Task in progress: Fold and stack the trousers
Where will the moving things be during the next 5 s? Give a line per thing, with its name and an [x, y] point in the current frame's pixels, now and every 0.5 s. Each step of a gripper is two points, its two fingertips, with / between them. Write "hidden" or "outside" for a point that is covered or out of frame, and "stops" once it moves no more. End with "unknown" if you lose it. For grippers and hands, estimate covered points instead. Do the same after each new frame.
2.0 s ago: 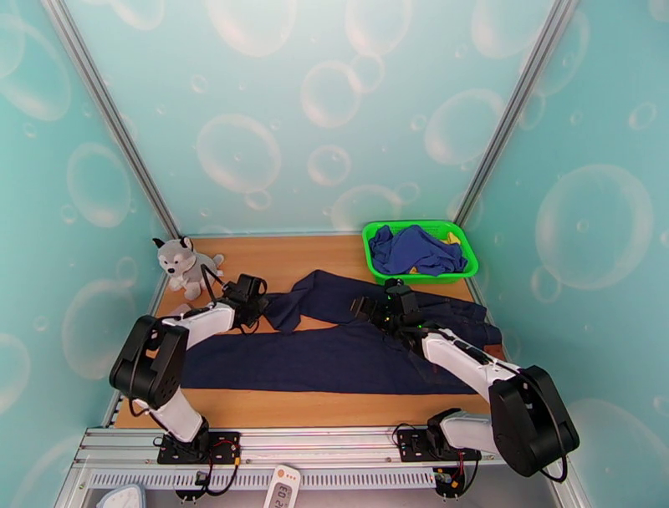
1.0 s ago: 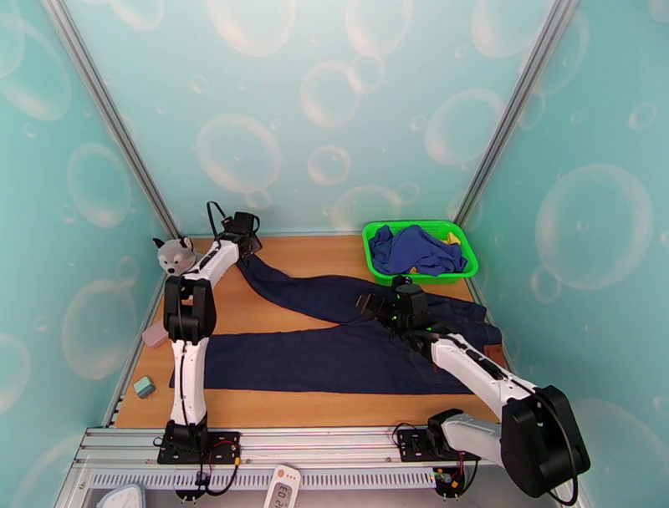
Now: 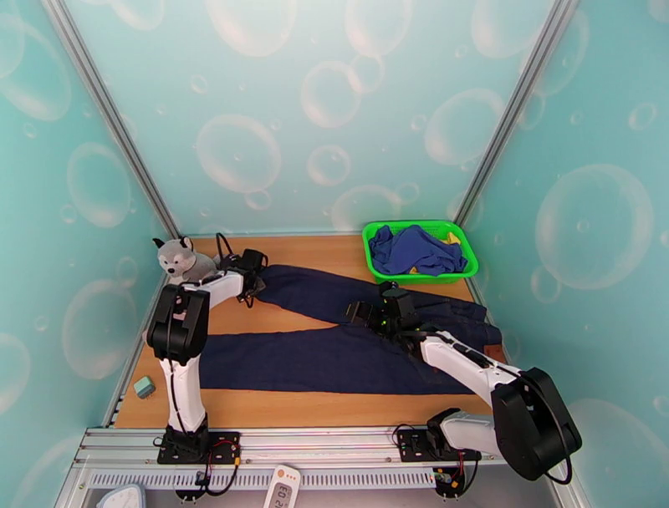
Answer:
left gripper: [253, 278]/[257, 280] [292, 265]/[296, 268] [259, 276]/[262, 279] [254, 274]/[257, 277] [249, 272]/[253, 276] [234, 275]/[237, 278] [211, 280]/[215, 284] [248, 288]/[253, 297] [250, 298]/[255, 305] [242, 297]/[247, 302] [234, 292]/[239, 297]
right gripper: [350, 305]/[346, 317] [350, 305]/[346, 317] [348, 306]/[344, 318] [347, 307]/[343, 318] [345, 307]/[341, 319] [345, 307]/[340, 319] [344, 307]/[340, 319] [352, 294]/[347, 306] [380, 314]/[374, 324] [376, 309]/[371, 318] [363, 296]/[359, 305]

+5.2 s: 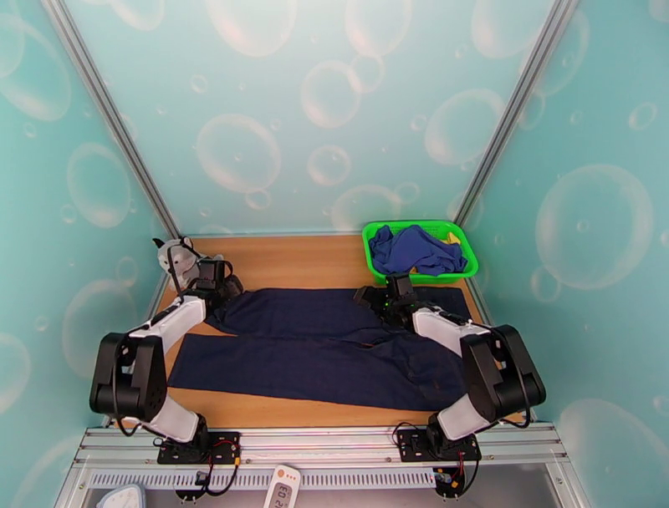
left gripper: [231, 291]/[235, 295] [228, 302]/[233, 307] [219, 304]/[224, 311] [231, 311]/[235, 317] [245, 321]/[248, 327] [240, 312]/[245, 319] [233, 307]/[242, 311] [227, 303]/[238, 305] [228, 300]/[237, 302] [230, 297]/[236, 299] [229, 297]/[233, 298]
right gripper: [359, 291]/[354, 300] [369, 296]/[365, 305] [375, 296]/[369, 305] [348, 307]/[344, 318] [326, 322]/[325, 334] [331, 327]/[330, 339] [330, 325]/[329, 336] stops

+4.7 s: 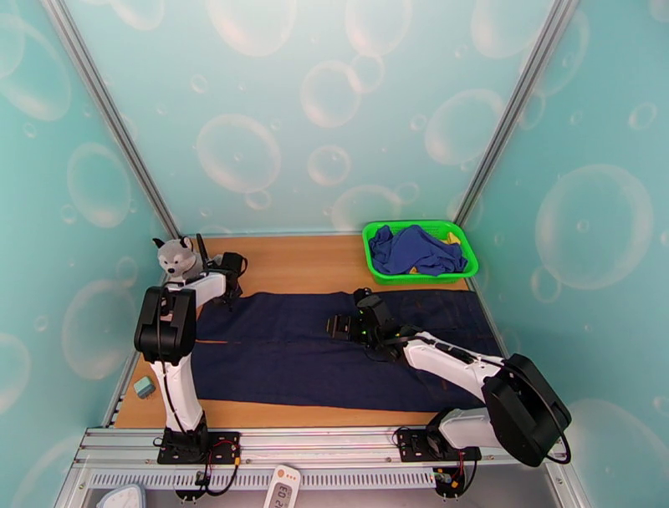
left gripper: [230, 297]/[235, 298] [228, 297]/[232, 298] [228, 296]/[232, 297] [207, 283]/[211, 285] [199, 279]/[202, 281] [206, 281]/[209, 283] [209, 280]/[212, 282] [210, 280]/[213, 282] [213, 283]/[216, 285] stops
right gripper: [328, 321]/[327, 332] [328, 322]/[326, 333] [332, 321]/[330, 332] [336, 322]/[334, 333] [366, 309]/[362, 318] [400, 307]/[394, 315] [410, 329]/[403, 337] [435, 286]/[429, 294] [452, 292]/[445, 299] [449, 287]/[444, 294] [447, 286]/[442, 294]

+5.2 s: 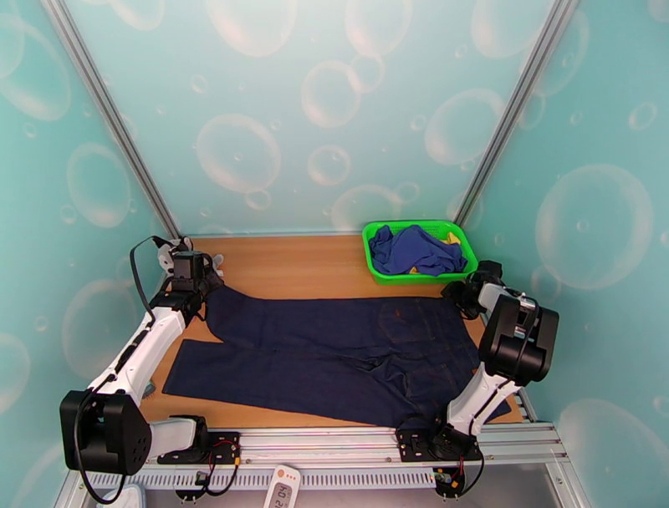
left gripper: [217, 284]/[219, 287] [218, 284]/[221, 287] [220, 284]/[222, 287] [217, 283]/[220, 286] [202, 276]/[204, 279] [186, 268]/[188, 272] [188, 271]/[190, 274] [201, 279]/[203, 282] [214, 287]/[216, 291] stops
right gripper: [446, 286]/[441, 295] [445, 287]/[442, 296] [446, 289]/[443, 296] [451, 287]/[448, 295] [472, 276]/[469, 285] [493, 265]/[489, 276] [482, 272]/[477, 282] [448, 291]/[443, 299] [415, 310]/[409, 317] [404, 296]/[397, 303] [403, 300]/[397, 307]

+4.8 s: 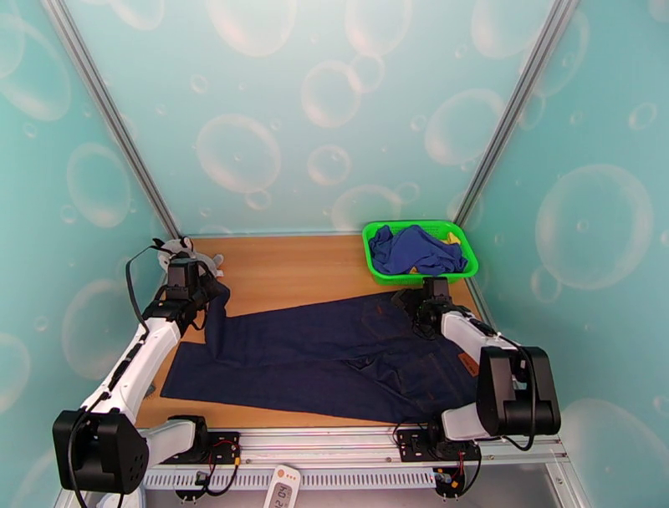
right gripper: [397, 294]/[392, 301] [412, 308]/[406, 316] [429, 284]/[424, 291] [429, 284]/[426, 292] [428, 286]/[425, 295] [427, 286]/[425, 295] [426, 286]/[424, 295] [428, 290]/[425, 299] [431, 293]/[428, 304] [435, 296]/[431, 306] [438, 298]/[435, 308]

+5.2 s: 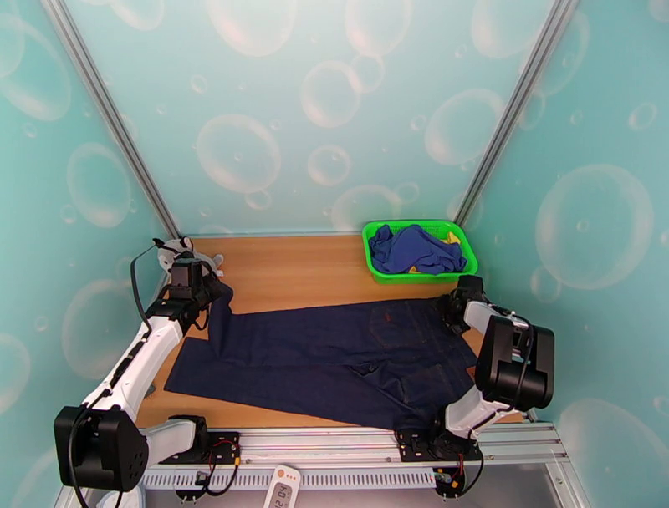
dark blue jeans: [341, 364] [341, 364] [342, 363] [343, 362] [344, 362] [344, 355] [345, 340] [342, 330] [337, 338] [333, 346] [331, 351]
left gripper: [221, 288]/[223, 292] [221, 288]/[223, 292] [221, 288]/[223, 292] [220, 288]/[222, 292] [216, 288]/[218, 291] [204, 283]/[206, 286] [185, 274]/[187, 277] [175, 272]/[177, 275] [173, 294]/[175, 297] [176, 309]/[178, 313] [179, 320]/[181, 323]
right gripper: [439, 299]/[436, 308] [433, 296]/[434, 307] [422, 287]/[433, 301] [428, 293]/[437, 303] [437, 299]/[440, 306] [453, 295]/[456, 300] [478, 281]/[480, 286] [492, 273]/[493, 277] [494, 284]/[495, 288] [493, 301]/[495, 305] [494, 313]/[495, 317]

